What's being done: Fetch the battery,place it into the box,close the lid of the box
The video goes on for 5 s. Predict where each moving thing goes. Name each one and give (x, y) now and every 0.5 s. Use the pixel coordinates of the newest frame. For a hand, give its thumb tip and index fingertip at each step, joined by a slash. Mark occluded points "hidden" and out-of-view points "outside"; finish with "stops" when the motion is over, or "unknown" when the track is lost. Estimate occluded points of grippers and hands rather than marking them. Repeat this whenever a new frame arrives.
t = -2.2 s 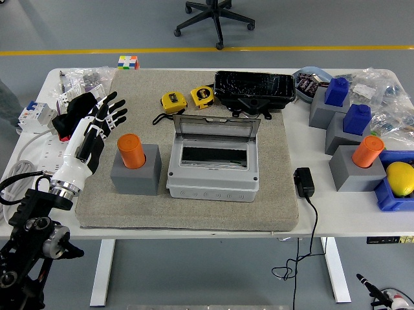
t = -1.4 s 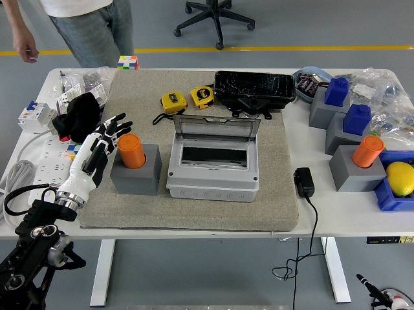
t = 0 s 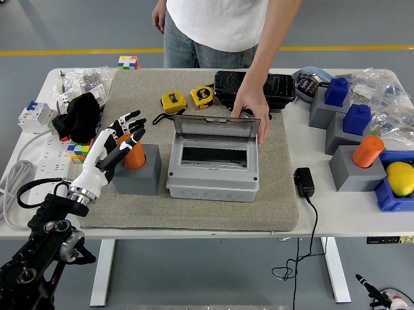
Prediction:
orange cylindrical battery: (131, 151) (136, 151) (134, 151) (133, 151) (133, 151) (132, 151) (131, 153) (130, 154) (128, 154) (127, 153) (118, 138)
left robot hand: (144, 130)/(140, 112) (151, 129)/(146, 109) (150, 130)/(147, 114) (150, 132)/(150, 127) (152, 134)/(148, 128) (155, 136)/(149, 132) (157, 138)/(148, 137) (162, 145)/(146, 144) (161, 151)/(143, 148) (162, 147)/(143, 145) (155, 130)/(135, 128)
human hand on the right: (232, 121)/(259, 145) (239, 130)/(258, 142) (217, 112)/(224, 121) (220, 111)/(229, 124) (221, 113)/(225, 129) (221, 114)/(223, 129) (218, 111)/(221, 129) stops

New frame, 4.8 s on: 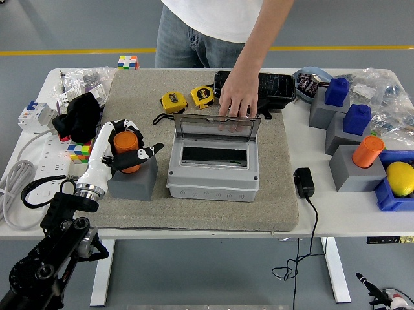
orange cylindrical battery: (127, 152) (103, 116) (132, 103) (198, 142) (217, 152) (217, 152) (219, 156) (214, 148) (215, 148) (220, 151) (222, 155)
left robot hand: (163, 145)/(144, 143) (144, 109)/(121, 107) (173, 114)/(157, 101) (230, 155)/(220, 143) (251, 166)/(237, 153) (252, 164)/(237, 153) (254, 168)/(239, 157) (241, 163)/(231, 150) (247, 159)/(233, 150) (257, 163)/(240, 153) (258, 169)/(242, 157)

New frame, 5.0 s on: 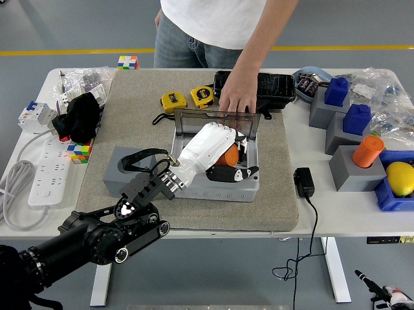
orange cylindrical battery: (222, 155) (221, 154) (223, 155) hidden hidden hidden (208, 156) (208, 156) (208, 156) (207, 156) (225, 161)
left robot hand: (258, 169)/(242, 157) (258, 167)/(241, 156) (259, 169)/(243, 156) (259, 172)/(250, 156) (260, 174)/(261, 138) (276, 182)/(273, 147) (270, 181)/(265, 150) (263, 167)/(256, 137) (209, 94)/(213, 73) (168, 75)/(164, 38) (181, 93)/(173, 55)
human hand on the right: (220, 110)/(221, 129) (220, 110)/(221, 129) (220, 110)/(221, 129) (220, 110)/(221, 129) (221, 110)/(221, 129) (220, 110)/(220, 128) (215, 66)/(205, 74) (203, 50)/(190, 54) (272, 116)/(267, 125) (217, 160)/(209, 168) (237, 106)/(229, 111)

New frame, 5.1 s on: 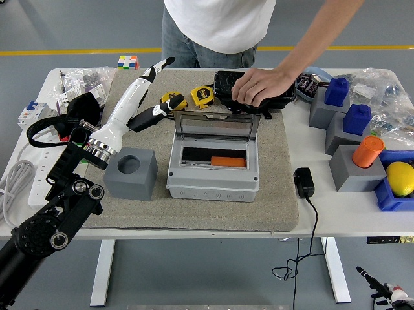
tinted transparent box lid: (217, 125) (217, 127) (217, 127) (217, 133) (217, 142) (216, 151) stops
left robot hand: (183, 97)/(175, 59) (190, 117)/(181, 85) (193, 132)/(184, 105) (197, 152)/(190, 125) (196, 169)/(191, 141) (194, 166)/(190, 138) (145, 92)/(152, 83) (78, 54)/(114, 55) (31, 52)/(76, 50) (44, 64)/(53, 57) (44, 75)/(41, 64)
human hand on the right: (241, 96)/(234, 99) (213, 111)/(212, 127) (210, 107)/(211, 128) (210, 108)/(211, 129) (207, 105)/(210, 130) (151, 63)/(158, 73) outside outside outside outside outside

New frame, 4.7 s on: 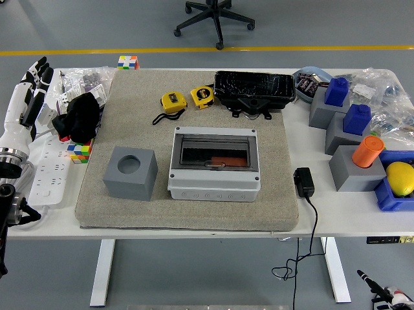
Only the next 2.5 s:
left robot hand: (51, 68)/(45, 57) (39, 79)/(38, 68) (40, 76)/(47, 65) (58, 84)/(66, 74) (73, 90)/(82, 82) (76, 89)/(87, 83)
right robot hand: (358, 271)/(372, 300) (362, 273)/(376, 303) (374, 280)/(387, 309) (373, 286)/(387, 309) (373, 290)/(387, 309) (374, 289)/(388, 309)

